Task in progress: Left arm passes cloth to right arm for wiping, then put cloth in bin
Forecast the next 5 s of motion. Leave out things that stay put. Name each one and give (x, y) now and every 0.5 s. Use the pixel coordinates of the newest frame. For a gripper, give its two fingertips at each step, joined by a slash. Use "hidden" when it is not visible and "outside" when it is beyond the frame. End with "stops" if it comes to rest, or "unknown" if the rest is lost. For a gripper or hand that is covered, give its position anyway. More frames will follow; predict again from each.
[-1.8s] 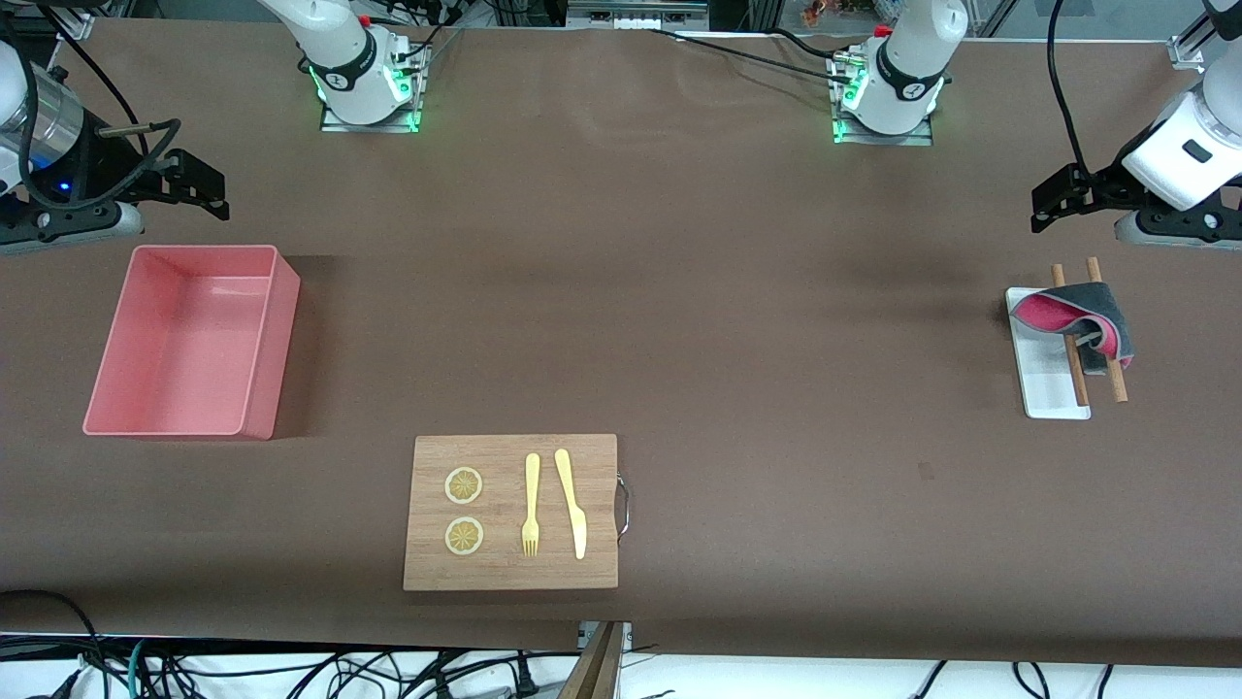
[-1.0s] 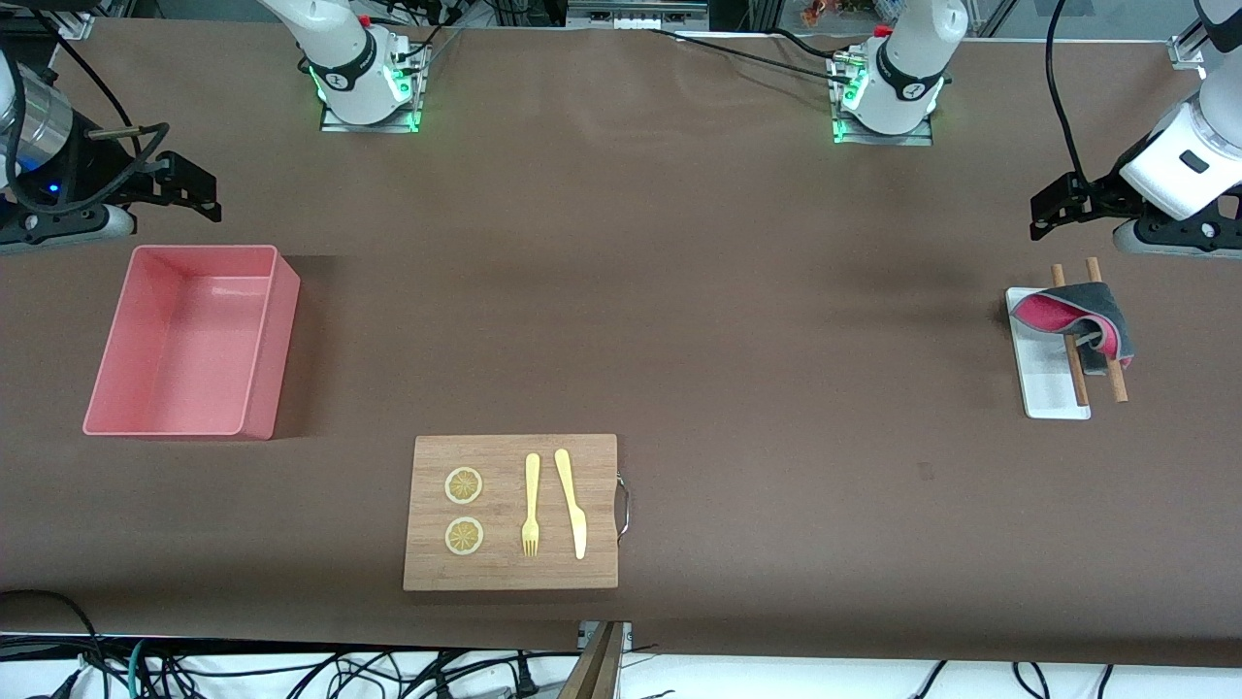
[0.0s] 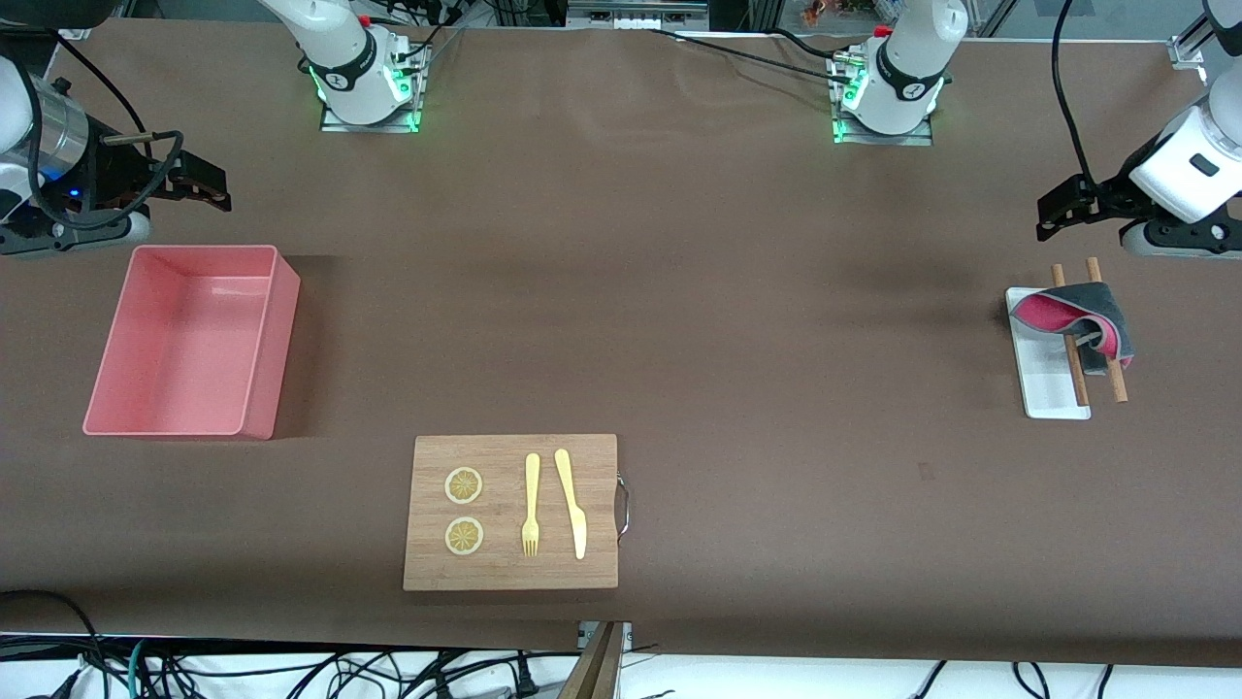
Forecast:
grey and pink cloth: (1079, 318) (1079, 318) (1079, 318) (1079, 318) (1079, 318) (1079, 318) (1080, 318) (1086, 329) (1123, 347) (1071, 340) (936, 309)
robot's left gripper: (1042, 234)/(1119, 237) (1061, 222)/(1137, 222) (1083, 288)/(1151, 278) (1153, 331)/(1225, 308) (1128, 366)/(1164, 346) (1111, 361)/(1138, 344) (1115, 358)/(1131, 348) (1133, 357)/(1134, 357) (1196, 341)/(1197, 340) (1188, 300)/(1189, 299) (950, 280)/(951, 279)
robot's right gripper: (151, 216)/(225, 205) (154, 232)/(228, 221) (177, 259)/(250, 245) (177, 272)/(250, 258) (166, 309)/(240, 298) (157, 325)/(227, 316) (132, 292)/(207, 284) (114, 277)/(190, 270) stops

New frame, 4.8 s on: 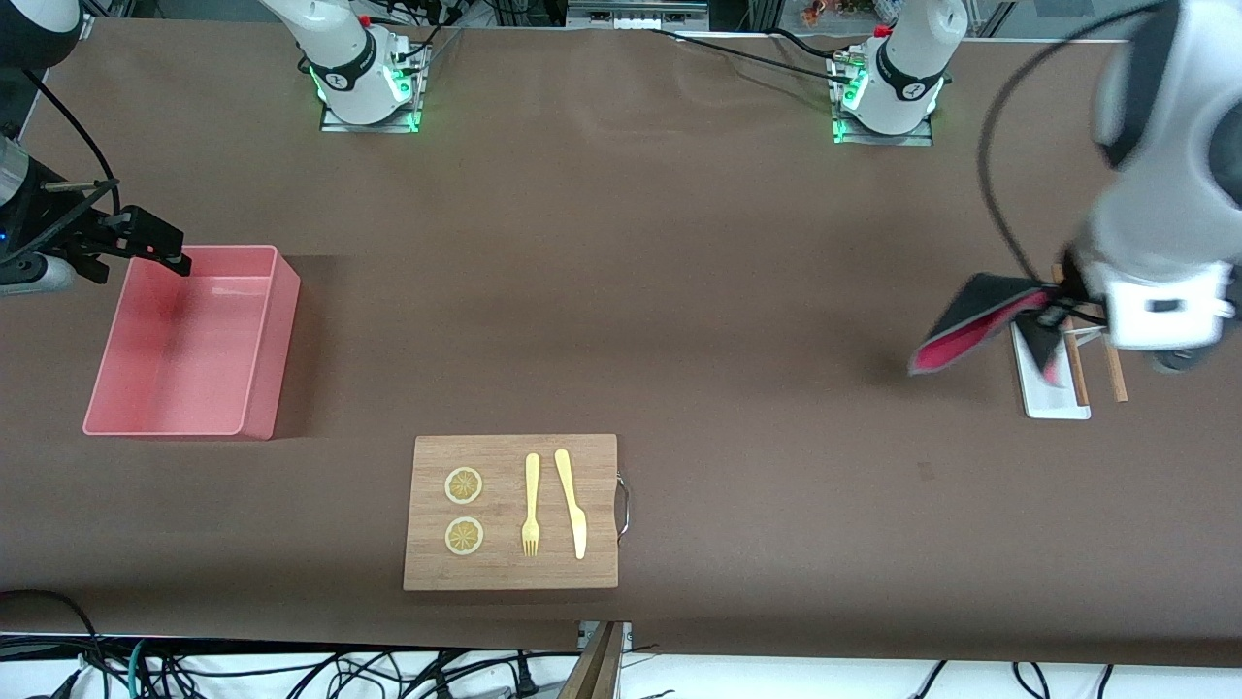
grey and pink cloth: (992, 322) (881, 296) (770, 269) (681, 252) (593, 236) (549, 237) (537, 255) (535, 259) (538, 260) (547, 263) (551, 263)
robot's left gripper: (1056, 298)/(1057, 297) (888, 259)/(889, 258) (812, 221)/(812, 219) (706, 179)/(707, 178) (629, 184)/(629, 183) (554, 191)/(554, 190) (549, 207)/(550, 206) stops
robot's right gripper: (109, 276)/(185, 269) (134, 278)/(206, 270) (216, 260)/(273, 226) (337, 271)/(359, 205) (393, 314)/(401, 246) (463, 296)/(468, 225) (467, 243)/(471, 168) (473, 250)/(479, 177) (471, 272)/(478, 197) (511, 289)/(514, 216) (518, 277)/(520, 240)

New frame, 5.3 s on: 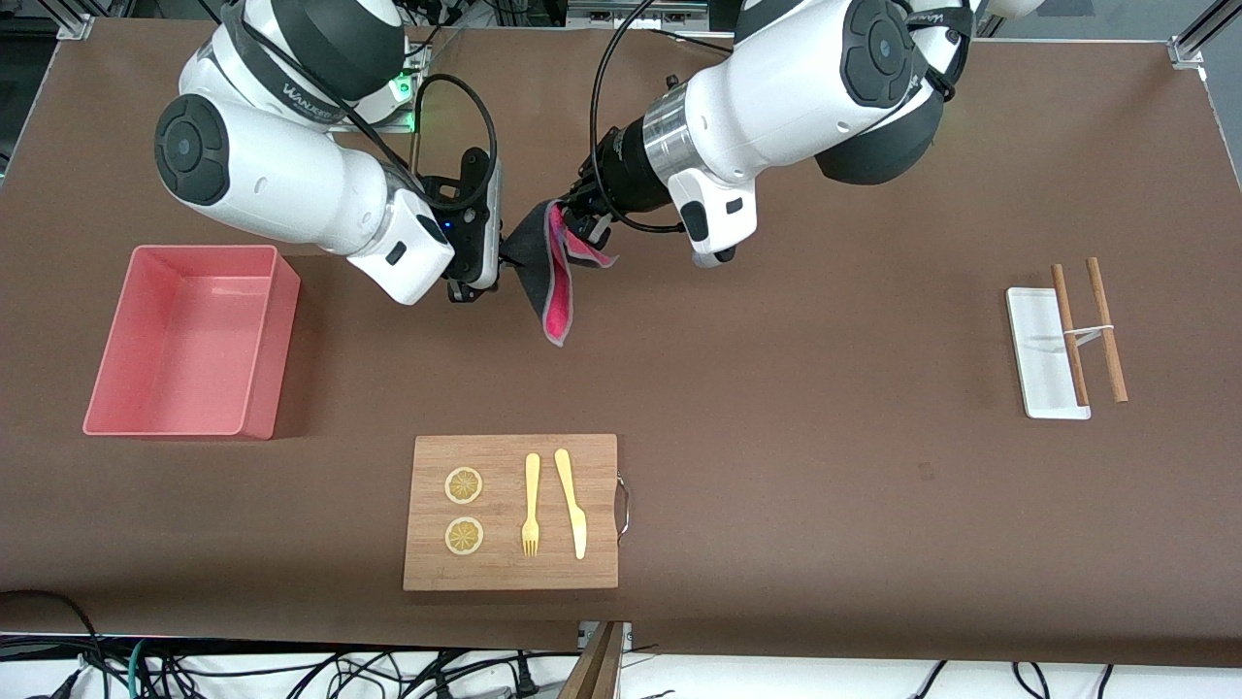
grey and pink cloth: (549, 262) (523, 272) (416, 294) (305, 306) (286, 316) (310, 345) (343, 372) (376, 389) (441, 384) (521, 364) (517, 360)
robot's left gripper: (553, 212)/(553, 211) (558, 236)/(570, 198) (787, 313)/(796, 233) (1062, 421)/(1063, 348) (1106, 418)/(1123, 355) (1075, 342)/(1129, 307) (1030, 231)/(1103, 230) (1033, 280)/(1108, 280) stops
robot's right gripper: (514, 262)/(514, 258) (480, 261)/(480, 257) (379, 266)/(380, 262) (271, 268)/(274, 265) (257, 274)/(261, 273) (299, 310)/(301, 309) (332, 345)/(334, 344) (368, 361)/(371, 361) (443, 352)/(445, 353) (530, 329)/(533, 330) (524, 323)/(527, 324)

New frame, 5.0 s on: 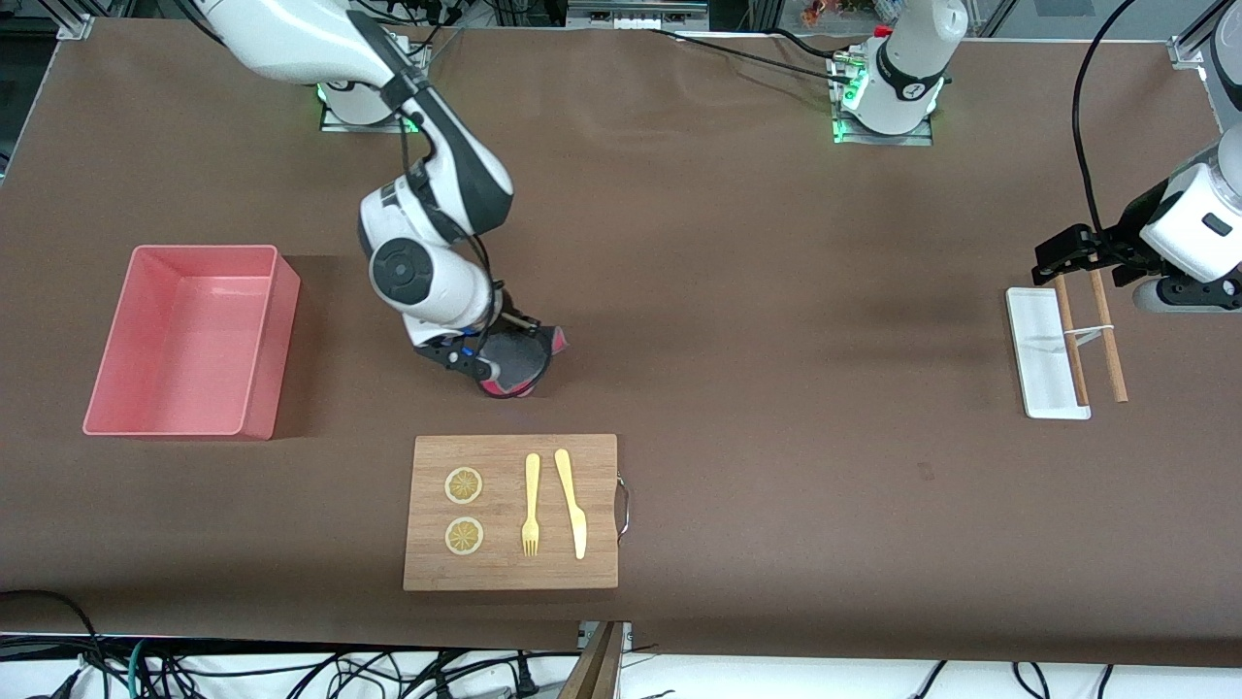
grey and pink cloth: (516, 359) (446, 369) (372, 375) (299, 375) (184, 356) (153, 333) (189, 350) (226, 367) stops
robot's right gripper: (518, 324)/(520, 325) (428, 342)/(431, 342) (332, 351)/(335, 352) (278, 346)/(281, 346) (161, 316)/(164, 315) (135, 295)/(138, 294) (164, 316)/(174, 315) (106, 332)/(162, 319) (97, 307)/(164, 291) (131, 255)/(203, 250) (131, 229)/(205, 222)

